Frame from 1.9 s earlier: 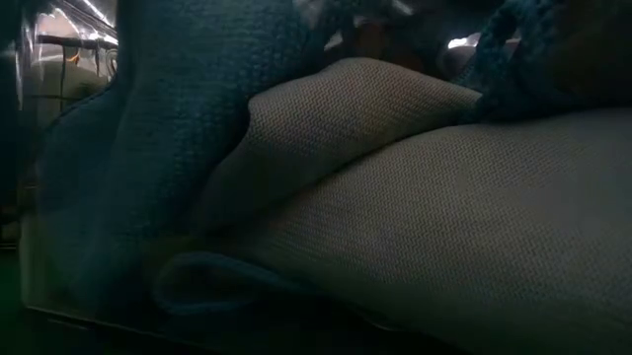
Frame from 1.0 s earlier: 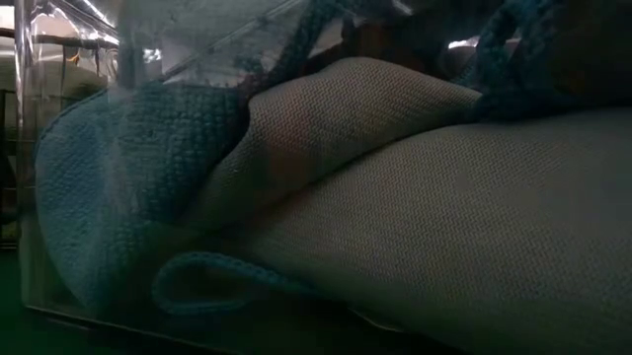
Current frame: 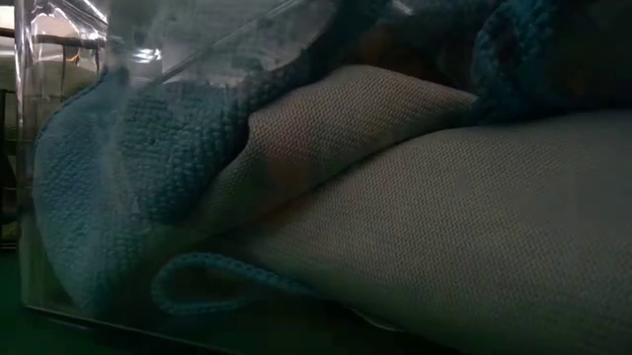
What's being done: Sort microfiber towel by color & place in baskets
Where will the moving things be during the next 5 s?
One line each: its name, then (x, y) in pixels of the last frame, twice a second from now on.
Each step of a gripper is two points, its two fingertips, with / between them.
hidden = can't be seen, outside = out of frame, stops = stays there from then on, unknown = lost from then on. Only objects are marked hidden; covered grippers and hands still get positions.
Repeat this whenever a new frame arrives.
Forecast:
blue microfiber towel: (212, 125) (227, 140) (245, 151) (242, 138) (243, 135) (244, 132) stops
gray towel with blue trim: (433, 195) (434, 211) (452, 217) (460, 215) stops
clear plastic bin: (328, 174) (328, 174) (341, 170) stops
robot gripper: outside (296, 123)/(331, 108) (272, 153)/(331, 123) (326, 81)/(380, 77) outside outside outside outside outside outside outside

